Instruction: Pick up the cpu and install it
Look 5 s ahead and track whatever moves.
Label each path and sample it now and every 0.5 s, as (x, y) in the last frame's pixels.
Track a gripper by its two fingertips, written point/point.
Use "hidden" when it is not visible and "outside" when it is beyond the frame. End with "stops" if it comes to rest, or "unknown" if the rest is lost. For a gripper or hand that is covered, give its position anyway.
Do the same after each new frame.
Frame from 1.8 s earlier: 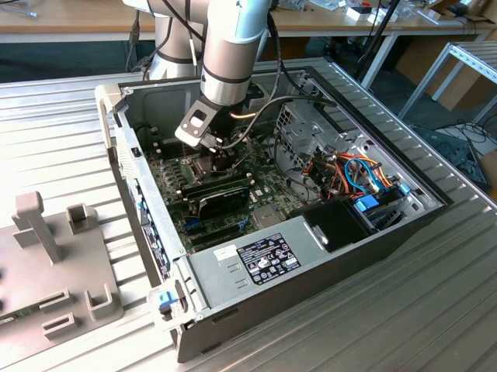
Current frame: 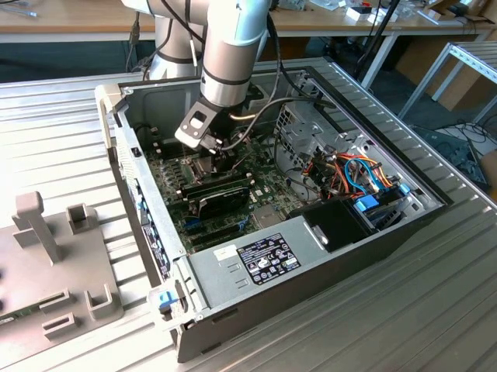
gripper: (216, 172)/(206, 156) (216, 173)/(206, 155) (217, 169)/(206, 151) (218, 162)/(207, 144) (219, 158)/(208, 139) (220, 154)/(209, 135) (221, 154)/(209, 136) (221, 154)/(209, 136) (221, 154)/(209, 136) (216, 137)/(216, 137) (216, 136)/(216, 136)

